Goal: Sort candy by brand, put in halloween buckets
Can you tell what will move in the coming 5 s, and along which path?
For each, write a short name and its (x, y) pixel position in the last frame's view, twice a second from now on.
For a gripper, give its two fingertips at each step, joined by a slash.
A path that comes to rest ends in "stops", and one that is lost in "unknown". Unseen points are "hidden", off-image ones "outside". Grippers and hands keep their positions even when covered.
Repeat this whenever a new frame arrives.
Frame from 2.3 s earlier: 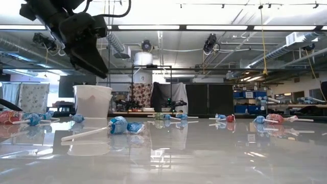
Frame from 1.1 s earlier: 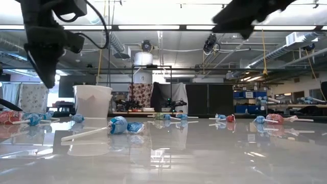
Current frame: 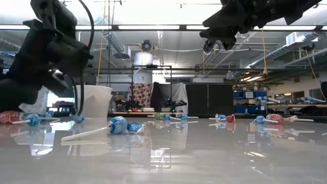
green wrapped ring candy: hidden hidden hidden hidden hidden (116, 111) (133, 94) (149, 78) (164, 62) (174, 51) (188, 49)
small red lollipop: hidden hidden (58, 108) (71, 112) (84, 116) (95, 120) stops
small blue lollipop: (77, 118) (81, 118) (86, 119) stops
small blue lollipop: (46, 117) (55, 117) (63, 117) (66, 117) (68, 117) stops
small blue lollipop: (31, 118) (41, 118) (52, 118) (56, 118) (60, 119) (63, 119) stops
robot's left gripper: (4, 113)/(1, 118) (2, 119)/outside (68, 105)/(68, 105) (139, 66)/(139, 66) (100, 93)/(100, 92) (105, 105)/(105, 105) (103, 120)/(105, 121) (137, 98)/(137, 98) (158, 68)/(158, 68) (170, 56)/(170, 56) (162, 67)/(162, 67)
robot's right gripper: (204, 25)/(200, 35) (205, 23)/(201, 33) (206, 23)/(202, 34) (199, 32)/(196, 44) (186, 53)/(185, 64) (185, 45)/(183, 56) (186, 44)/(183, 55) (183, 51)/(183, 61) (179, 43)/(180, 54) (179, 37)/(179, 46) (186, 44)/(186, 44)

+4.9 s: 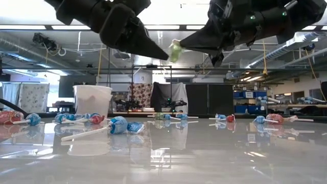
green wrapped ring candy: (175, 51) (239, 44) hidden hidden hidden hidden hidden hidden hidden hidden hidden
green wrapped ring candy: hidden hidden hidden hidden hidden hidden hidden (2, 121) (4, 115) (70, 75) (155, 35)
large pink lollipop: (11, 118) (11, 118) (11, 118) (11, 118) (11, 118) (10, 118) (10, 118) (9, 118) (12, 117) (39, 117) (55, 117)
robot's left gripper: (168, 58)/(168, 58) (132, 88)/(132, 87) (113, 68)/(113, 63) (105, 70)/(105, 65) (103, 73)/(103, 69) (49, 96)/(47, 96) (13, 107)/(9, 110) outside outside (73, 67)/(73, 67) (159, 3)/(159, 3)
robot's right gripper: (181, 44)/(181, 45) (238, 33)/(238, 33) outside outside outside (293, 27)/(292, 34) (275, 57)/(274, 62) (260, 68)/(259, 70) (256, 64)/(256, 67) (254, 55)/(252, 62) (229, 3)/(219, 19)

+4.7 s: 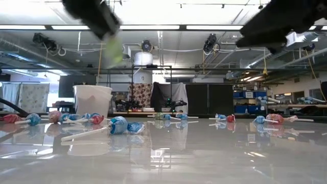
green wrapped ring candy: (113, 50) (182, 25) (204, 19) (207, 31) (252, 29) hidden hidden hidden hidden hidden hidden
robot's left gripper: (113, 37)/(113, 36) outside outside (191, 22)/(190, 20) (163, 60)/(164, 59) (141, 94)/(143, 93) (137, 99)/(139, 98) (137, 98)/(138, 98) (139, 97)/(140, 97) (145, 97)/(146, 97) (172, 102)/(173, 101)
robot's right gripper: (242, 35)/(238, 47) (219, 0)/(209, 16) (217, 13)/(207, 26) (219, 23)/(218, 24) (258, 24)/(257, 25) outside outside outside (293, 32)/(291, 37) (255, 60)/(257, 60) (258, 89)/(261, 87)

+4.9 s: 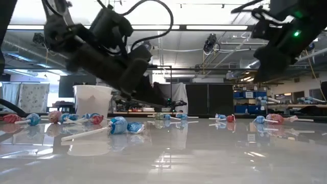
large pink lollipop: (282, 119) (282, 119) (282, 119) (277, 117) (249, 107) (223, 98) (204, 90) (184, 81) (183, 77) (171, 75) (112, 31)
small blue lollipop: (262, 120) (262, 120) (262, 120) (260, 120) (250, 119) (243, 119) stops
robot's left gripper: (165, 105)/(166, 105) (175, 106)/(176, 105) (175, 106)/(176, 106) (175, 107)/(176, 106) (175, 107)/(176, 105) (178, 97)/(179, 92) (181, 88)/(183, 81) (183, 75)/(185, 68) (184, 70)/(185, 65) (176, 72)/(177, 67) (121, 35)/(117, 26)
robot's right gripper: (255, 83)/(257, 81) (281, 102)/(281, 100) (285, 113)/(285, 113) (294, 124)/(292, 123) (290, 126)/(290, 125) (219, 102)/(219, 102) (192, 98)/(192, 98) (184, 87)/(184, 87) (181, 81)/(181, 81) (194, 87)/(195, 88) (233, 108)/(232, 107)

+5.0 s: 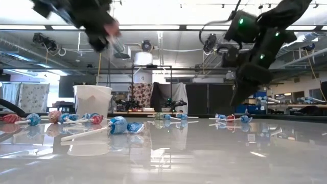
robot's left gripper: (121, 35)/(117, 26) (64, 5)/outside outside outside outside outside (46, 6)/outside (72, 69)/(71, 67) (72, 98)/(75, 100) (65, 115)/(65, 119) (65, 119)/(66, 121)
robot's right gripper: (233, 108)/(232, 107) (207, 99)/(208, 100) (178, 106)/(181, 107) (162, 105)/(166, 105) (158, 110)/(163, 110) (157, 110)/(163, 112) (163, 107)/(166, 108) (177, 102)/(178, 104) (172, 83)/(173, 86) (172, 73)/(172, 76) (173, 74)/(173, 77)

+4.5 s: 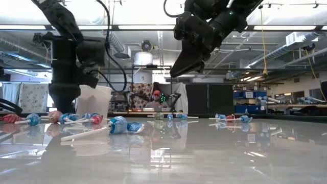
small red lollipop: (11, 119) (11, 119) (11, 119) (11, 119) (11, 119) (11, 119) (11, 119) (12, 119) (13, 119) (25, 101) hidden
robot's left gripper: (65, 115)/(65, 119) (65, 119)/(66, 121) (60, 92)/(60, 93) outside outside outside (30, 50)/(30, 48) (15, 101)/(17, 105) (1, 121)/(1, 125) (14, 112)/(13, 113) outside
robot's right gripper: (172, 73)/(172, 76) (173, 74)/(173, 77) (179, 79)/(179, 82) (184, 82)/(183, 85) (182, 82)/(183, 84) (182, 82)/(182, 84) (182, 82)/(182, 84) (183, 82)/(183, 84) stops

